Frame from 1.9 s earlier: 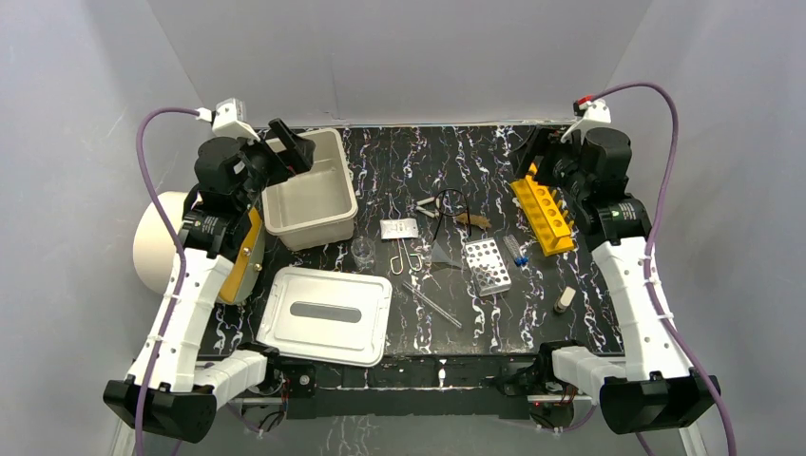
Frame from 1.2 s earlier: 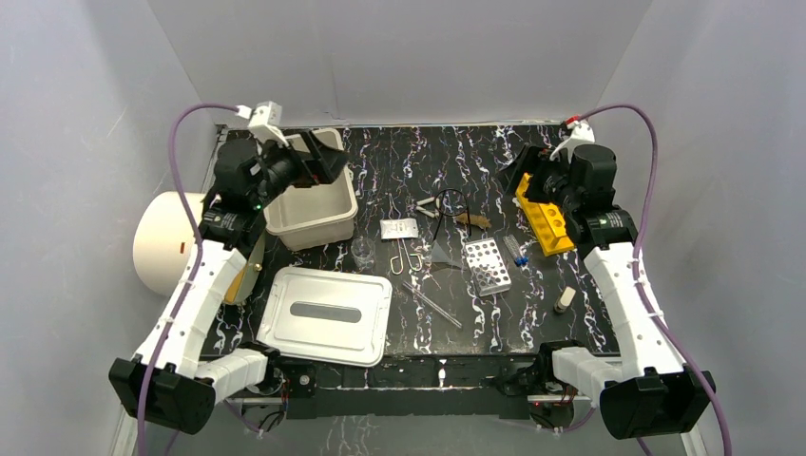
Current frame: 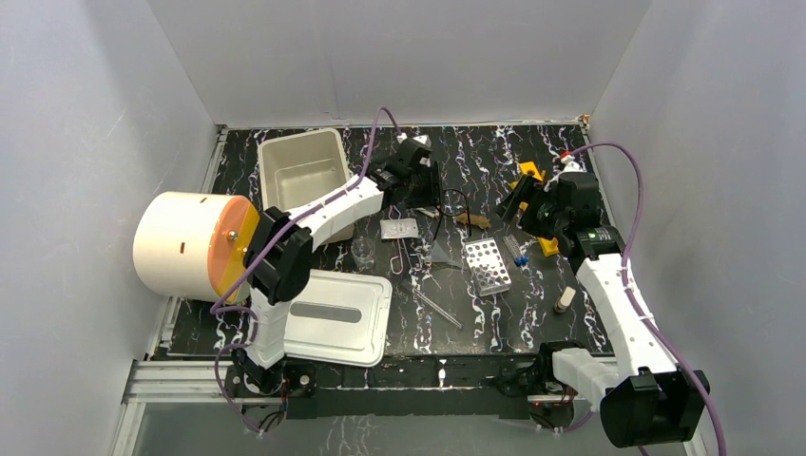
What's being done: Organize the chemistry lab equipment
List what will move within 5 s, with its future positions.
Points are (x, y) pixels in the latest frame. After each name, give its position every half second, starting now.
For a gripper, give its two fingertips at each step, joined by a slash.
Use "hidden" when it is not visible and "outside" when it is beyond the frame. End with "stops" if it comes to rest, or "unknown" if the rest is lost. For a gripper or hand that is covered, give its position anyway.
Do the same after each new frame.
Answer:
black wire tripod stand: (452, 212) (451, 206) (401, 154) (345, 126) (311, 144) (324, 165) (332, 161) (337, 158) (327, 166) (317, 170) (317, 170)
robot's left gripper: (430, 204)/(444, 202) (446, 194)/(448, 194) (425, 158)/(428, 158) (319, 93)/(322, 91) (313, 149)/(315, 147) (325, 158)/(327, 157) (338, 146)/(339, 145) (334, 151)/(336, 150) (321, 162)/(327, 156) (294, 157)/(314, 143) (304, 141)/(337, 129)

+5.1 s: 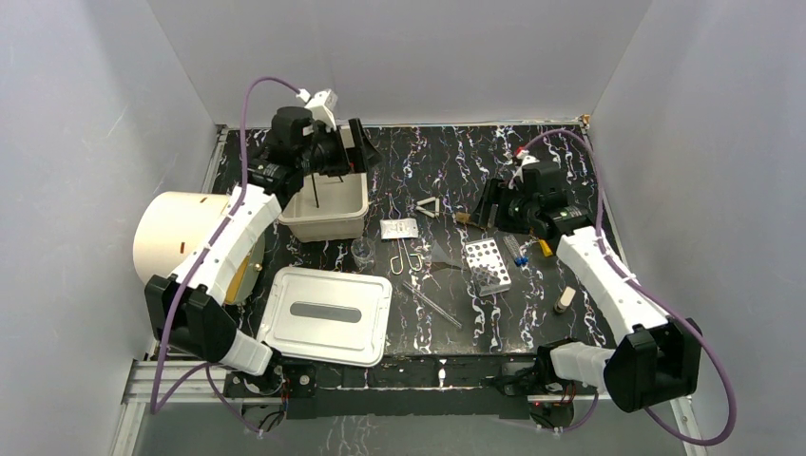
clear plastic funnel: (442, 257) (442, 257) (442, 257) (442, 255) (441, 251) (435, 237) (413, 184) (402, 173) (396, 178) (367, 163) (342, 158)
robot's left gripper: (351, 160)/(382, 156) (362, 188)/(388, 177) (357, 188)/(384, 176) (354, 187)/(381, 175) (353, 185)/(381, 173) (353, 184)/(381, 171) (367, 184)/(385, 160) (379, 186)/(386, 170) (385, 183)/(385, 181) (333, 150)/(334, 149) (333, 166)/(334, 165)
robot's right gripper: (470, 218)/(496, 223) (448, 254)/(472, 250) (444, 264)/(461, 258) (443, 265)/(455, 259) (448, 261)/(452, 258) (439, 244)/(440, 244) (409, 202)/(410, 201) (404, 192)/(404, 190) (400, 201)/(408, 190) (409, 198)/(429, 178) (411, 202)/(433, 187)

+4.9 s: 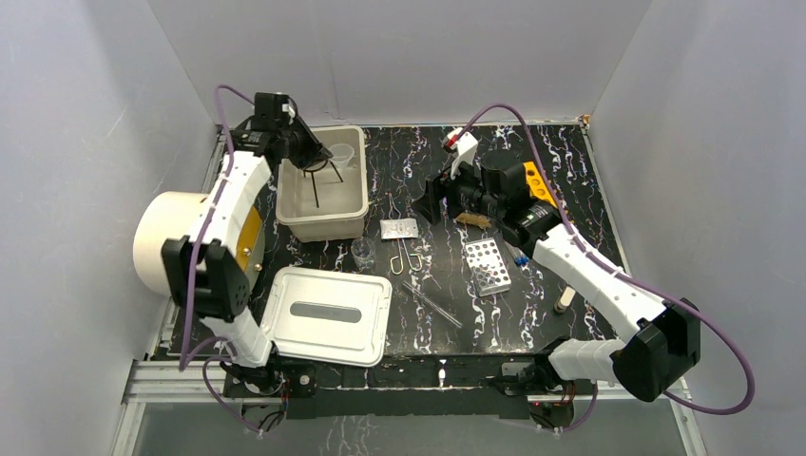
robot's left gripper: (330, 156)/(331, 155) (334, 154)/(335, 153) (335, 157)/(338, 154) (331, 146)/(343, 136) (333, 160)/(370, 155) (347, 232)/(382, 235) (342, 255)/(379, 251) (345, 257)/(380, 253) (353, 253)/(374, 250) (352, 247)/(374, 245) (365, 236)/(387, 235)
robot's right gripper: (412, 203)/(434, 187) (408, 202)/(431, 188) (406, 205)/(427, 191) (406, 205)/(430, 196) (413, 214)/(438, 211) (431, 227)/(458, 231) (436, 236)/(462, 242) (442, 237)/(469, 243) stops

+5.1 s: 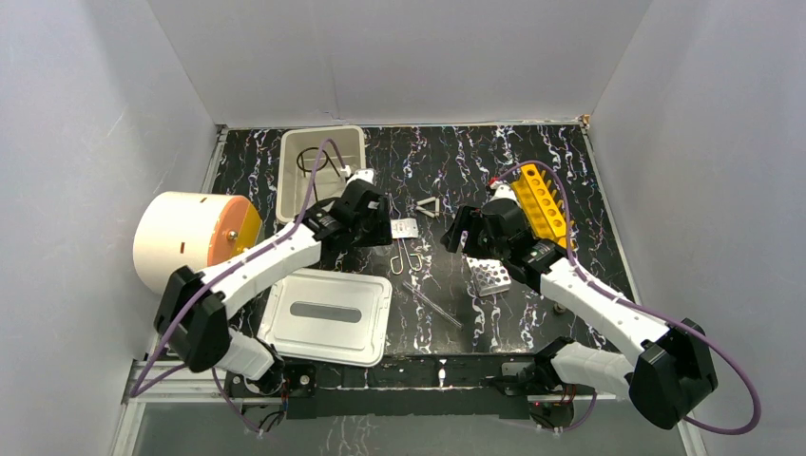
robot's left gripper: (366, 236)/(388, 235) (379, 195)/(402, 196) (320, 171)/(342, 166) (322, 206)/(342, 202) (330, 210)/(350, 208) (331, 203)/(354, 201) (317, 186)/(353, 180) (320, 161)/(355, 156) (334, 175)/(365, 168) (320, 182)/(353, 171) (313, 184)/(347, 172)
robot's right gripper: (443, 238)/(469, 243) (445, 237)/(470, 242) (445, 237)/(470, 242) (444, 240)/(471, 245) (445, 240)/(472, 244) (447, 237)/(474, 242) (446, 233)/(473, 235) (440, 225)/(468, 224) (415, 239)/(437, 237) (398, 235)/(418, 229) (397, 230)/(410, 225)

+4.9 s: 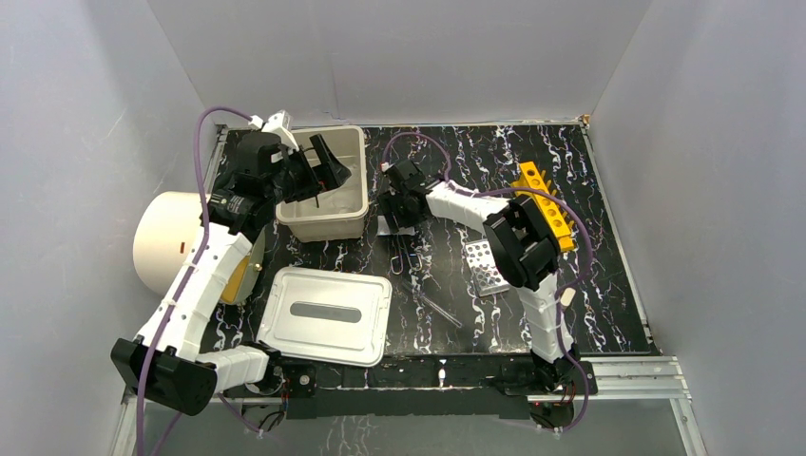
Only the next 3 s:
small white packet: (395, 225) (400, 226) (404, 223) (408, 215) (400, 208) (397, 210) (378, 201)
robot's left gripper: (314, 183)/(348, 171) (314, 184)/(348, 172) (321, 186)/(353, 173) (349, 200)/(377, 184) (383, 204)/(400, 193) (395, 202)/(396, 201) (380, 196)/(381, 195)
robot's right gripper: (393, 231)/(412, 223) (403, 230)/(410, 227) (409, 235)/(415, 234) (413, 220)/(419, 219) (403, 212)/(409, 211) stops

